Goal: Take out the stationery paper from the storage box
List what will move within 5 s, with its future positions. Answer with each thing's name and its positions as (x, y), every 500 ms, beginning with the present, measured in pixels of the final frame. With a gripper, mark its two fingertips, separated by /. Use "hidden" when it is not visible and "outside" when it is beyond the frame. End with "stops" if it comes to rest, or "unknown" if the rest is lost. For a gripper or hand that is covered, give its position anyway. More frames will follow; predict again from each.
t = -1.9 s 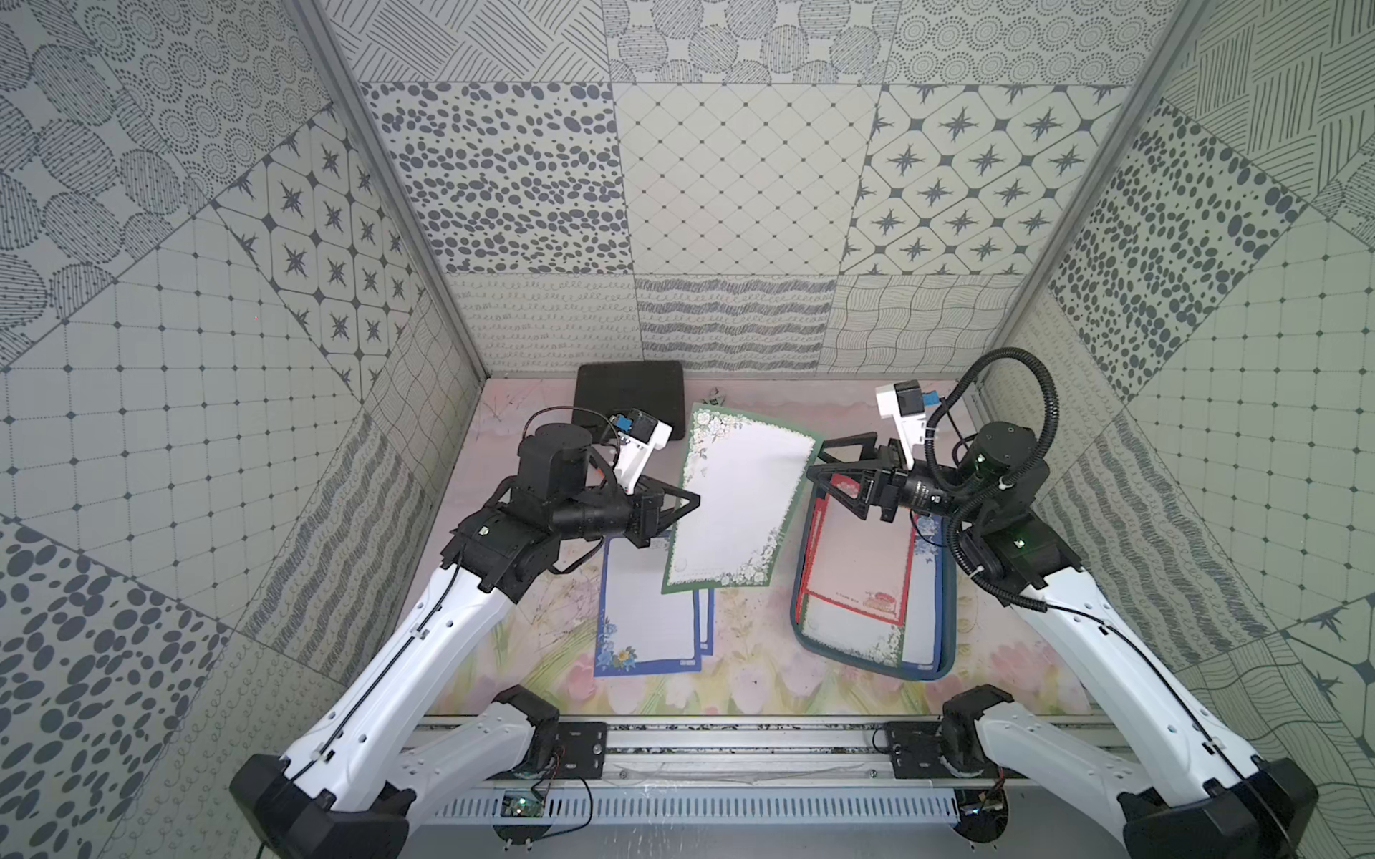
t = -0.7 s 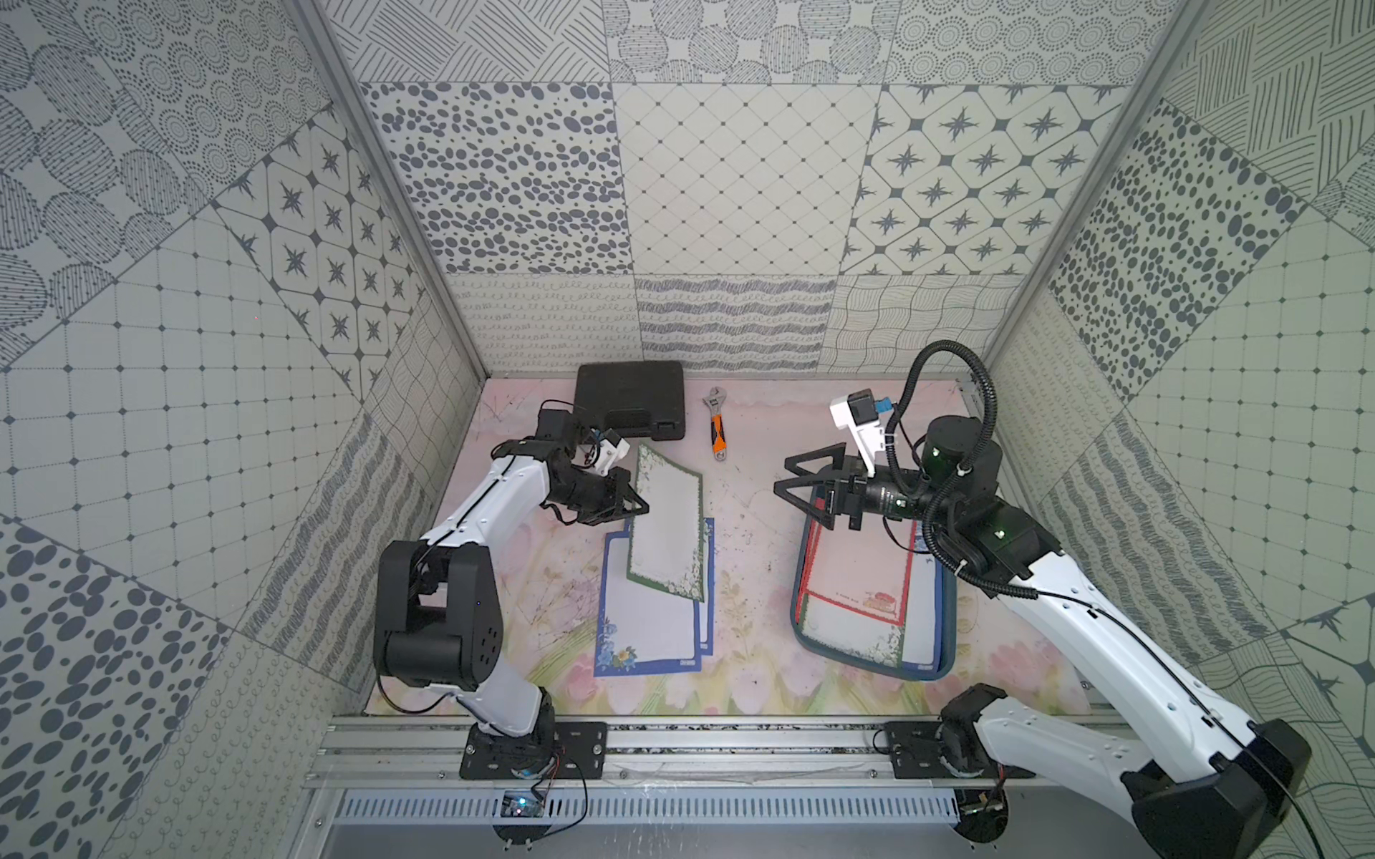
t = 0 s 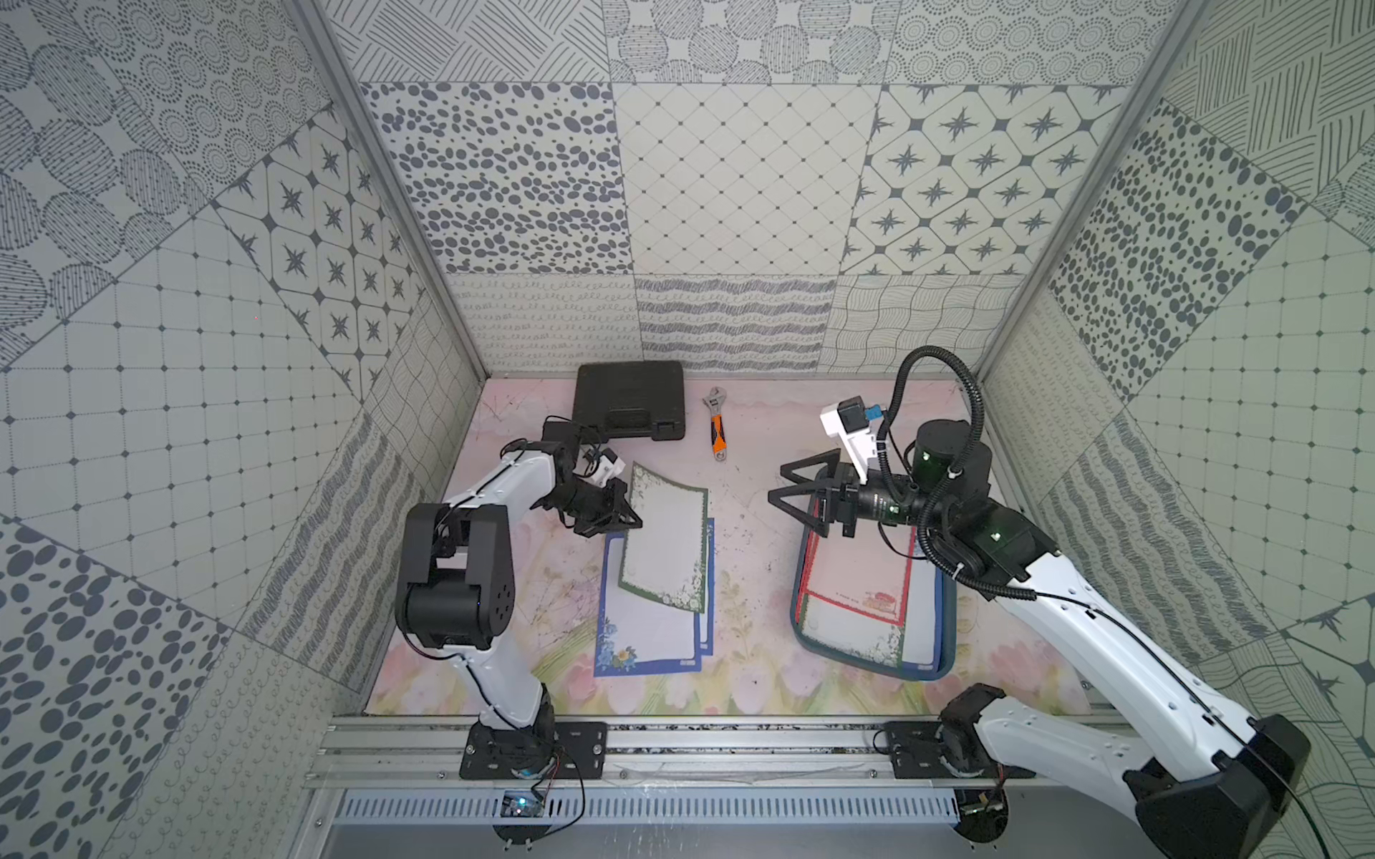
robot's left gripper: (640, 526)/(641, 526) (637, 533)/(637, 533) (630, 537)/(636, 533) (619, 536)/(628, 531) (601, 519)/(612, 516) (584, 506)/(596, 503) (574, 487)/(589, 485) (606, 481)/(621, 483) (631, 480)/(644, 484) (690, 474)/(703, 482) (739, 464)/(753, 473)
robot's right gripper: (769, 497)/(780, 473) (767, 506)/(779, 482) (767, 506)/(780, 481) (766, 504)/(781, 481) (769, 496)/(790, 476) (773, 481)/(798, 464) (780, 460)/(811, 449) (803, 465)/(840, 462) (822, 471)/(861, 472) (835, 492)/(875, 494) (864, 507)/(908, 510)

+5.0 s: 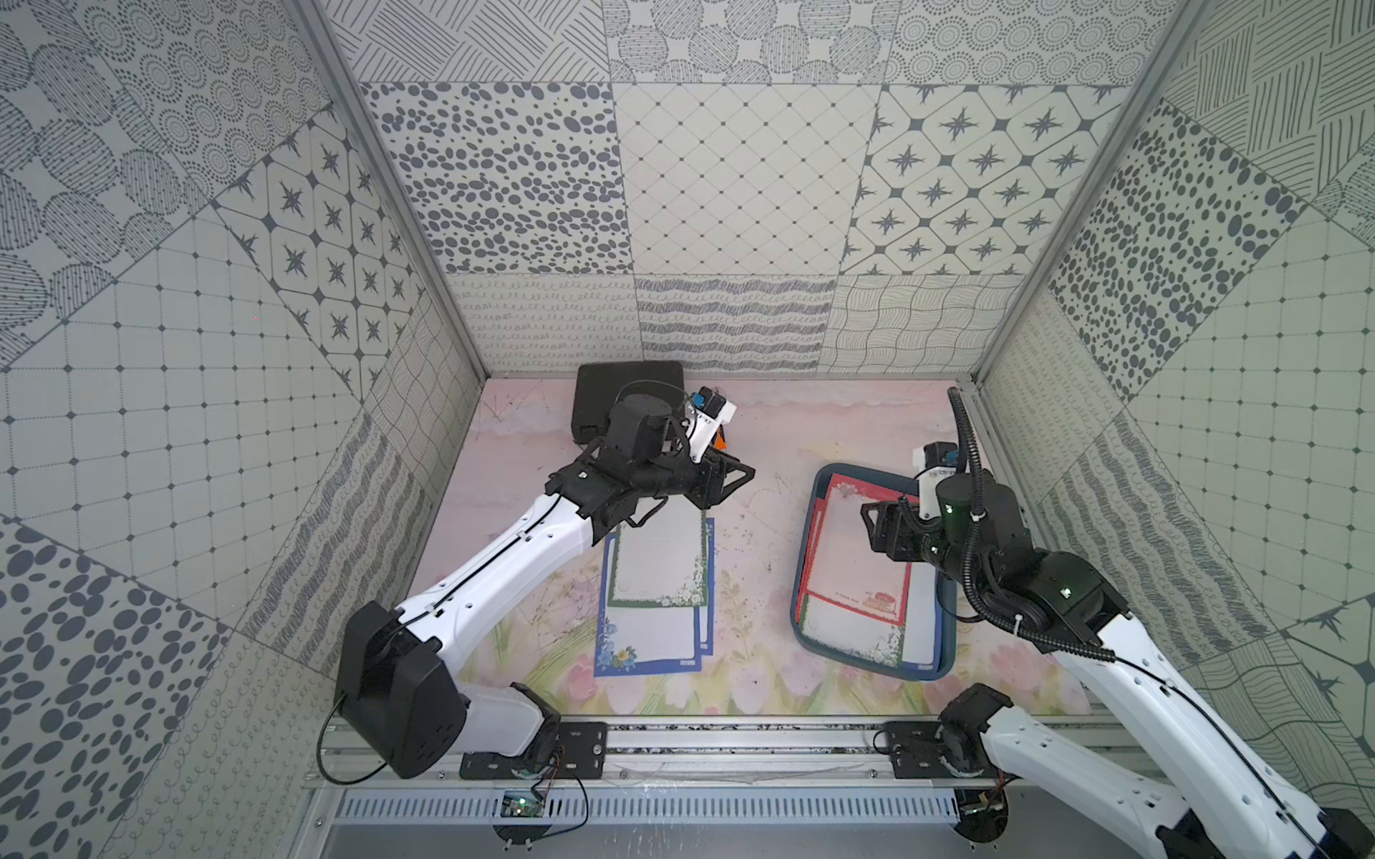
robot's left gripper: (739, 464)/(753, 473) (755, 476)/(771, 484) (753, 473)/(769, 479) (753, 481)/(770, 484) (776, 500)/(793, 502) (789, 514)/(804, 515) (791, 523)/(806, 523) (795, 529)/(810, 529) stops
robot's right gripper: (864, 507)/(908, 510) (866, 545)/(908, 551) (861, 549)/(901, 557) (874, 563)/(911, 575) (885, 568)/(916, 583) (886, 572)/(914, 588) (881, 579)/(909, 596) stops

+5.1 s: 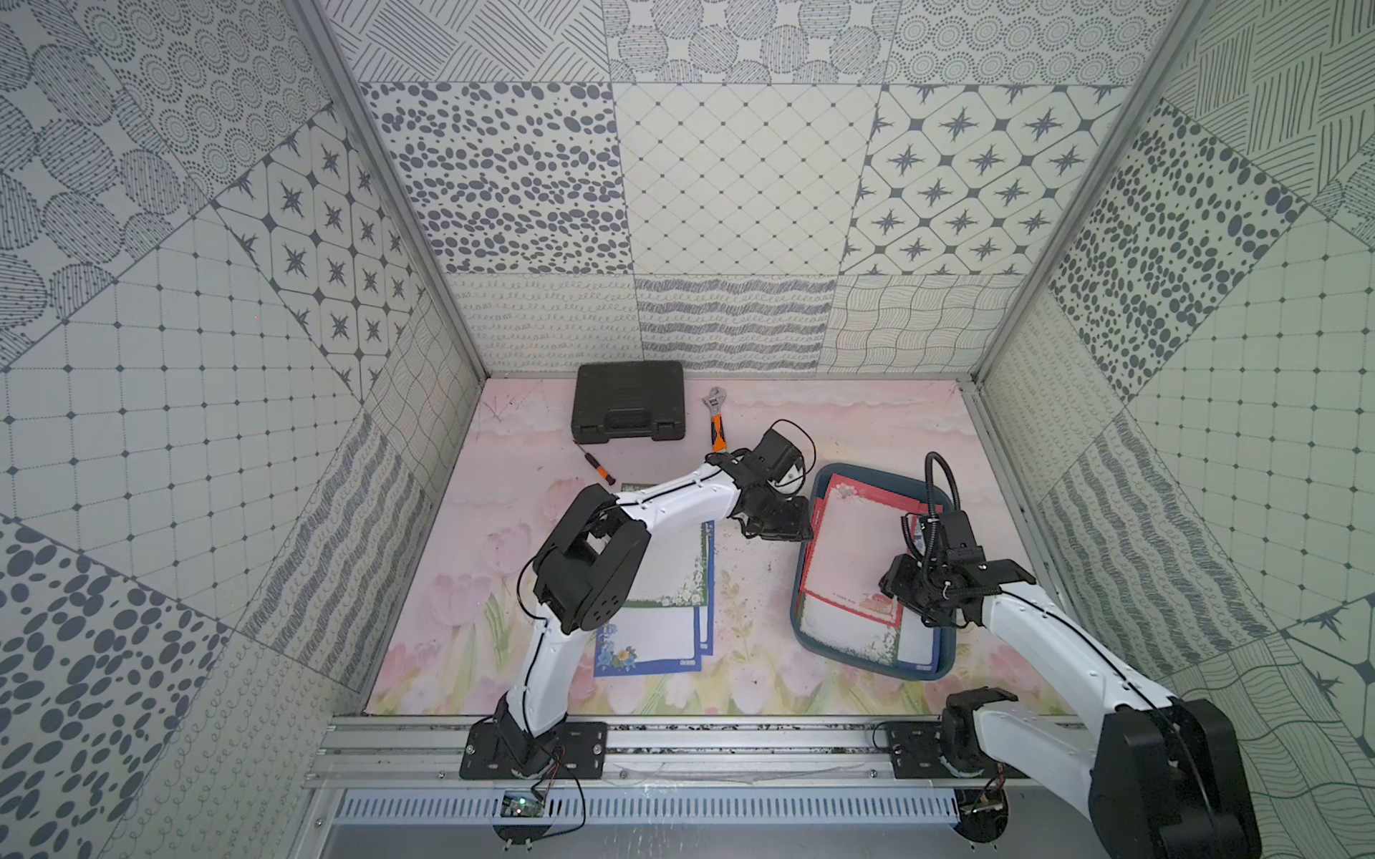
red-bordered stationery paper: (864, 552) (864, 552) (864, 552) (863, 551) (861, 543) (859, 537) (858, 531) (857, 530) stops
robot's right gripper: (882, 582)/(908, 598) (882, 581)/(905, 596) (880, 582)/(904, 597) (878, 581)/(901, 596) (872, 570)/(891, 583) (868, 568)/(884, 582) (864, 563)/(874, 575) (865, 567)/(876, 580) (868, 575)/(876, 586) (869, 566)/(873, 573) (868, 564)/(872, 571)

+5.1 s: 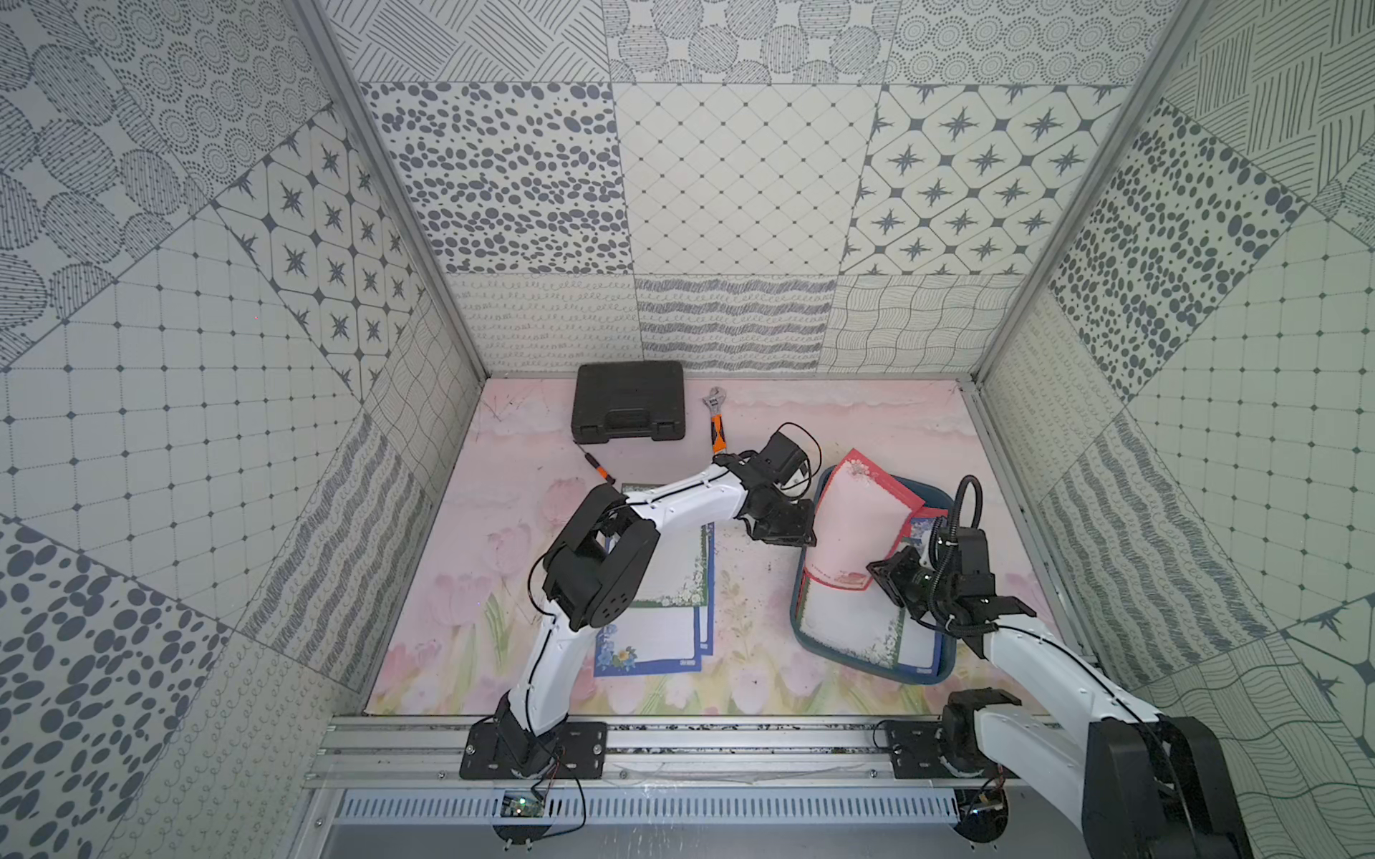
red-bordered stationery paper: (859, 520) (862, 522) (862, 520) (876, 514) (899, 506) (900, 500) (846, 474) (772, 456) (751, 460) (755, 465) (775, 471)
robot's left gripper: (810, 545)/(816, 545) (806, 541)/(822, 541) (800, 521)/(818, 523) (796, 505)/(813, 508) (780, 478)/(798, 485) (756, 464)/(775, 471) (718, 476)/(742, 481) (680, 470)/(714, 479) (693, 455)/(723, 479) (705, 452)/(728, 477) (684, 422)/(710, 441)
robot's right gripper: (868, 565)/(872, 571) (873, 573)/(874, 575) (886, 563)/(887, 564) (901, 543)/(903, 544) (925, 517)/(926, 517) (893, 503)/(895, 503) (853, 498)/(854, 497) (828, 481)/(829, 479) (831, 475)/(832, 474) (814, 457)/(815, 457) (816, 452)/(816, 451)

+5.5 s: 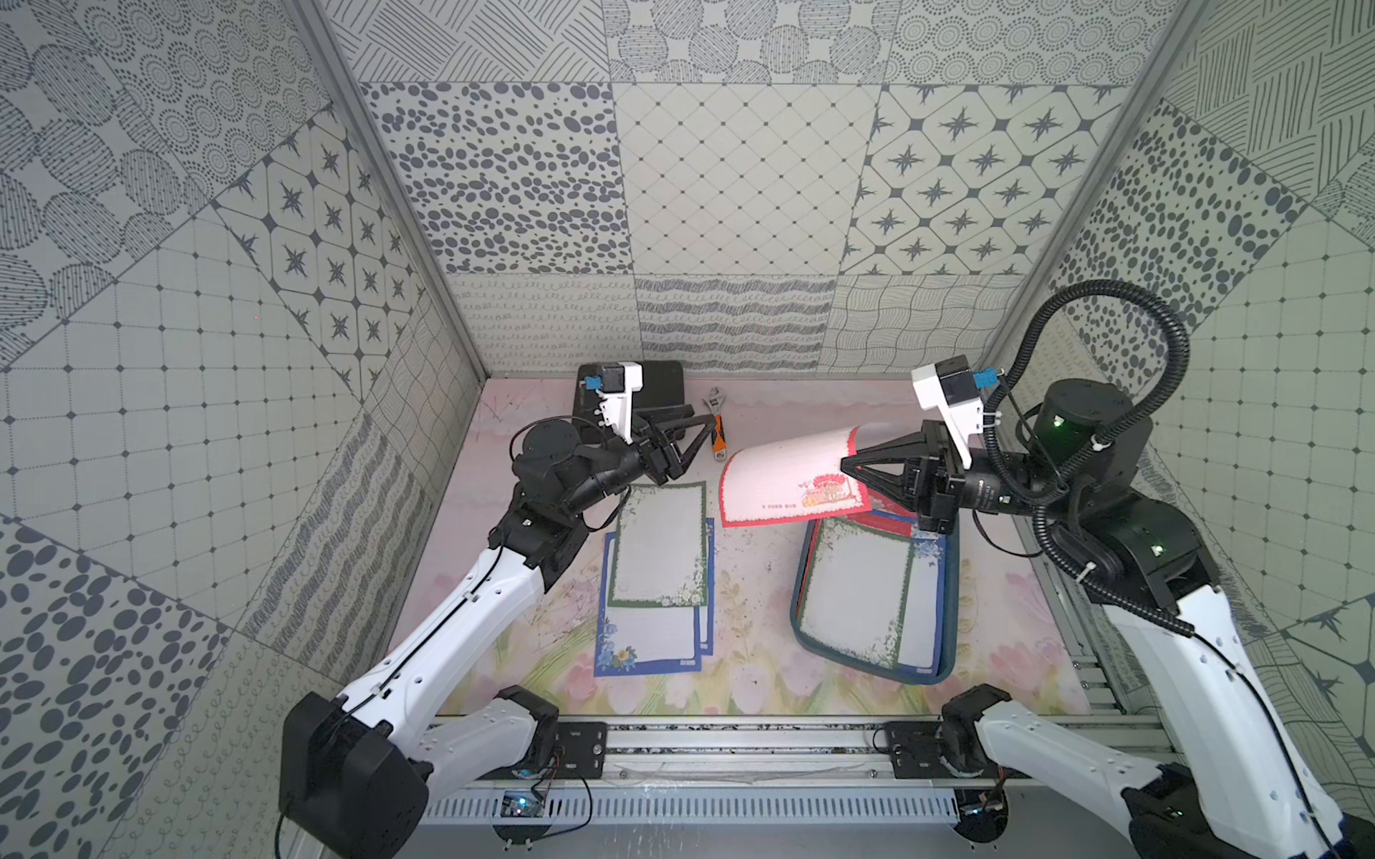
red-bordered stationery paper: (795, 477) (807, 467) (817, 460) (819, 461) (822, 463) (808, 449) (789, 430) (778, 416) (769, 415) (765, 428) (737, 493)
robot's left gripper: (691, 408)/(712, 417) (710, 426)/(725, 429) (735, 440)/(742, 433) (750, 437)/(751, 427) (766, 455)/(766, 443) (772, 444)/(770, 436) (763, 437)/(760, 429) (750, 426)/(747, 421) (738, 413)/(737, 411) (735, 407)/(735, 407) (719, 459)/(719, 459)

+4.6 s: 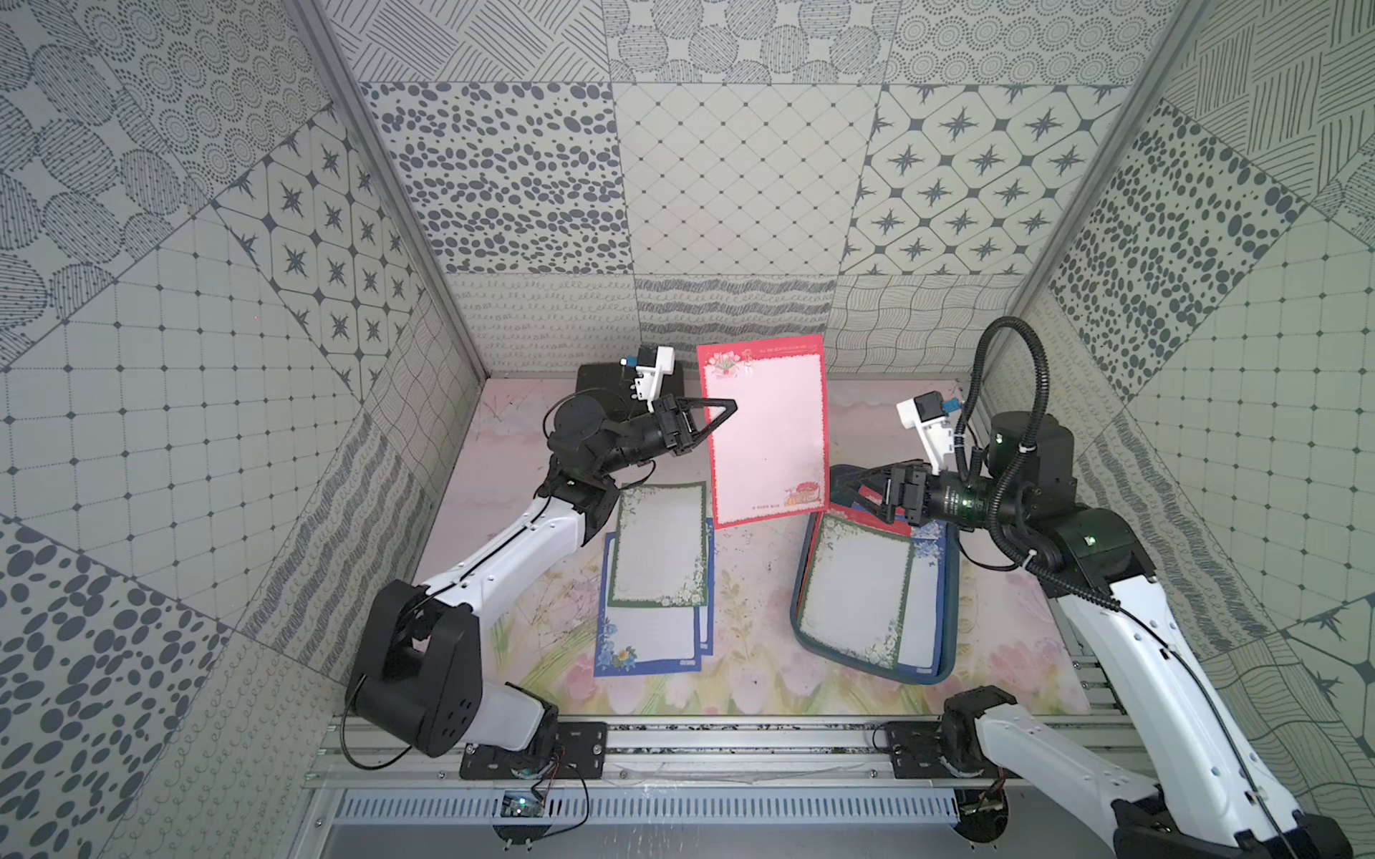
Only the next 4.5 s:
red-bordered stationery paper: (765, 429) (733, 503) (685, 593) (671, 613) (673, 606) (668, 599) stops
robot's left gripper: (735, 406)/(735, 405) (715, 472)/(715, 472) (679, 551)/(679, 551) (654, 579)/(655, 578) (647, 575)/(647, 575) (642, 572)/(646, 569) (625, 571)/(640, 561) (596, 554)/(617, 544) (578, 522)/(601, 512) (647, 502)/(670, 501)
robot's right gripper: (837, 482)/(859, 477) (839, 480)/(863, 472) (837, 485)/(860, 479) (835, 488)/(859, 481) (833, 489)/(859, 482) (830, 493)/(859, 487) (834, 496)/(869, 494) (844, 499)/(884, 502) (858, 537)/(900, 543) (854, 561)/(893, 572)

